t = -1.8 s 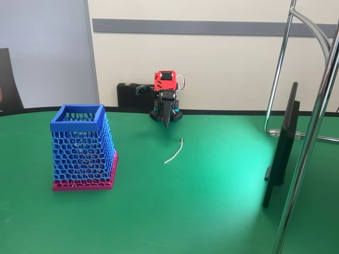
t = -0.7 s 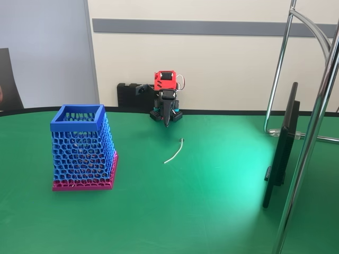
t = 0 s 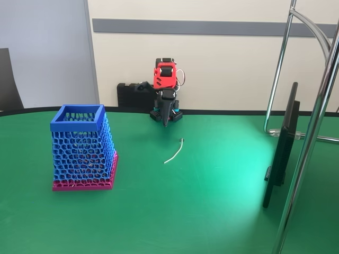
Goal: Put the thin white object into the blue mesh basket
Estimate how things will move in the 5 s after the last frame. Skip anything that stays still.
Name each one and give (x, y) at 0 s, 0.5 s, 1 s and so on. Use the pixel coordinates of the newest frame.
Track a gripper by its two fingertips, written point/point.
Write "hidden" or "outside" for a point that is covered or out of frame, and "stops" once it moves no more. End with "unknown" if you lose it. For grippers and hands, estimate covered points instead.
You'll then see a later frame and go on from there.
gripper: (165, 127)/(165, 127) (165, 127)/(166, 127) (172, 133)/(177, 134) (182, 140)/(187, 142) (181, 138)/(187, 138) (180, 137)/(185, 138) (178, 138)/(184, 139) (179, 141)/(184, 142) (181, 142)/(187, 143) (181, 142)/(186, 143) (180, 142)/(180, 142)

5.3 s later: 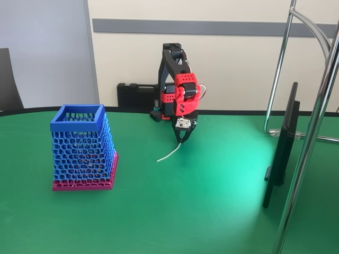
thin white tube with metal fitting: (172, 152) (179, 149) (182, 134) (163, 112) (131, 98) (110, 98) (98, 103) hidden hidden hidden hidden
gripper: (180, 142)/(180, 142) (190, 142)/(191, 142) (200, 132)/(200, 132) (188, 114)/(189, 114) (153, 98)/(153, 97) (121, 92)/(120, 91) (108, 97)/(107, 96) (85, 98)/(81, 94) (81, 97)/(67, 83) (87, 96)/(80, 87) (130, 96)/(130, 96)

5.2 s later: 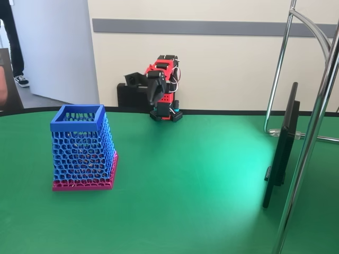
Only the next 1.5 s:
gripper: (149, 104)/(149, 104) (162, 123)/(162, 123) (165, 126)/(165, 126) (164, 127)/(164, 127)

